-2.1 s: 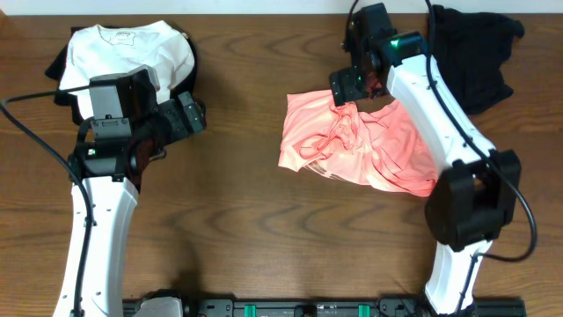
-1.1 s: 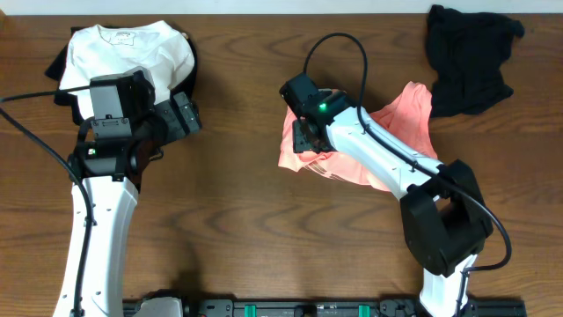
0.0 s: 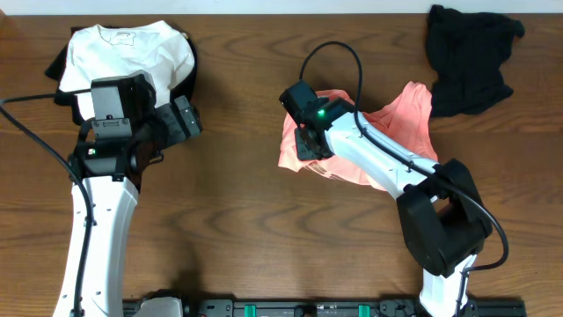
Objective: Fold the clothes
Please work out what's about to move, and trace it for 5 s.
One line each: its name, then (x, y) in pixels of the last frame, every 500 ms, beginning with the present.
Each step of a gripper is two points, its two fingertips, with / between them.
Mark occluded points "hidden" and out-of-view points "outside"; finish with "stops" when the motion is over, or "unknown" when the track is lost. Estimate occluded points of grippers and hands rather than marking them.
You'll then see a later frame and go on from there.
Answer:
robot's right gripper: (319, 149)/(319, 149) (339, 154)/(341, 154) (332, 152)/(350, 149) (335, 102)/(356, 97) (329, 107)/(339, 104) (350, 102)/(351, 101) (370, 90)/(404, 88) (334, 138)/(371, 134) (306, 159)/(346, 161) (300, 159)/(331, 165) (314, 160)/(323, 162)

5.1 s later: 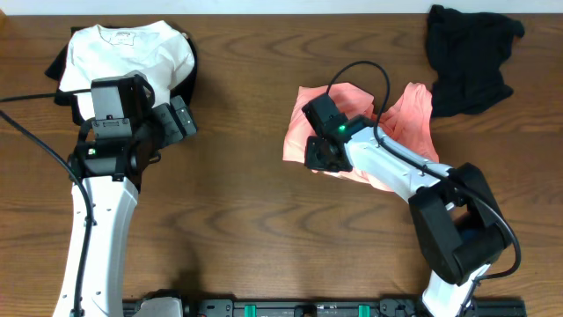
robot's right gripper: (319, 162)/(322, 162) (335, 148)/(347, 149) (351, 151)/(363, 152) (331, 158)/(339, 160) (333, 158)/(343, 161) (332, 153)/(340, 156) (340, 156)/(340, 156) (369, 152)/(382, 155) (385, 143)/(417, 153) (444, 128)/(481, 132) (433, 133)/(464, 134)

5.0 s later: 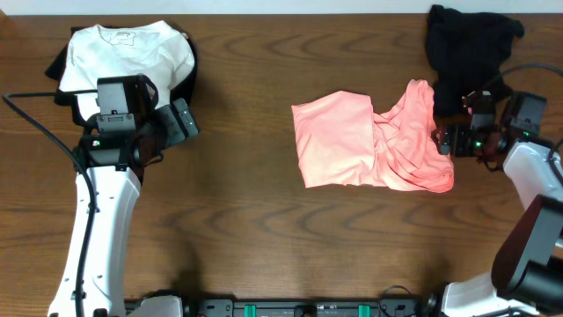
pink t-shirt: (371, 143) (371, 143) (371, 143) (373, 143) (368, 142) (339, 138) (335, 139) (332, 140) (329, 141) (328, 142) (326, 146)
robot's right gripper: (433, 133)/(464, 134) (426, 125)/(452, 127) (411, 135)/(426, 140) (418, 147)/(418, 147) (417, 121)/(417, 121) (325, 127)/(326, 127) (296, 159)/(332, 145) (323, 123)/(363, 116) (332, 137)/(345, 134) (327, 146)/(327, 146) (274, 193)/(291, 181)

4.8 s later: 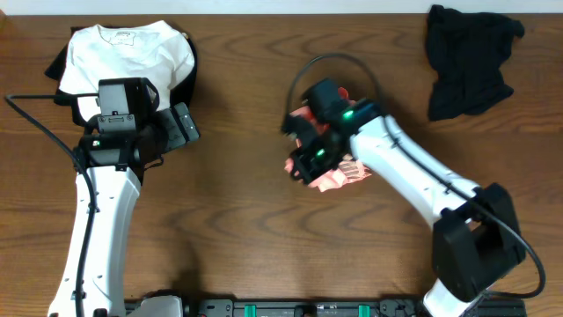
pink t-shirt: (327, 143) (324, 151) (324, 151) (324, 151) (322, 147) (312, 147) (312, 147) (312, 144) (311, 138) stops
robot's right gripper: (292, 177)/(292, 177) (274, 177)/(298, 163) (330, 121)/(360, 118) (335, 119)/(351, 117) (315, 82)/(315, 82) (259, 104)/(293, 91) (314, 95)/(349, 94) (322, 88)/(333, 87) (321, 69)/(341, 69) (351, 88)/(381, 88) (339, 115)/(363, 108)

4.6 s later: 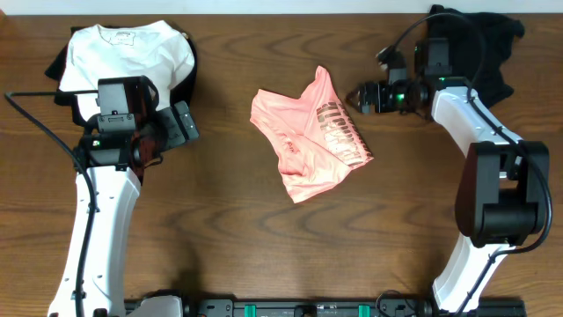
pink t-shirt: (311, 137) (311, 137) (311, 137) (309, 137) (305, 137) (289, 131) (286, 122) stops
robot's left gripper: (152, 133)/(193, 118) (152, 134)/(193, 119) (153, 137)/(194, 122) (153, 138)/(194, 123) (152, 134)/(193, 119) (135, 121)/(175, 103) (103, 125)/(138, 98) (133, 126)/(168, 104) (220, 120)/(256, 139) (252, 136)/(272, 171) (264, 128)/(278, 165)
robot's right gripper: (347, 99)/(375, 95) (338, 117)/(361, 110) (335, 128)/(363, 126) (364, 121)/(379, 125) (362, 148)/(362, 148) (316, 175)/(316, 175) (254, 149)/(256, 149) (250, 105)/(273, 99) (365, 47)/(408, 49) (376, 52)/(417, 55) (376, 53)/(418, 55)

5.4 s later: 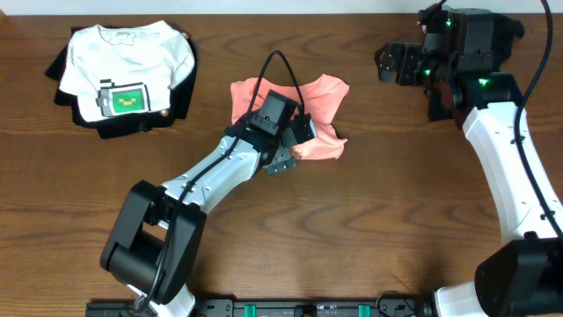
pink t-shirt: (289, 119) (289, 119) (289, 114) (275, 86) (261, 58) (214, 28) (153, 22) (129, 37) (112, 32) (103, 30) (91, 15)
robot's left gripper: (270, 119)/(283, 156) (272, 123)/(283, 160) (281, 128)/(284, 138) (286, 103)/(287, 105) (253, 50)/(254, 51) (202, 15)/(203, 17) (140, 7)/(141, 9) (115, 28)/(117, 30) (93, 14)/(95, 15) (87, 20)/(89, 21) outside
robot's right gripper: (376, 55)/(418, 58) (376, 55)/(418, 58) (376, 56)/(418, 58) (386, 58)/(428, 61) (405, 62)/(447, 70) (405, 63)/(447, 70) (405, 62)/(447, 70) (403, 62)/(443, 70) stops

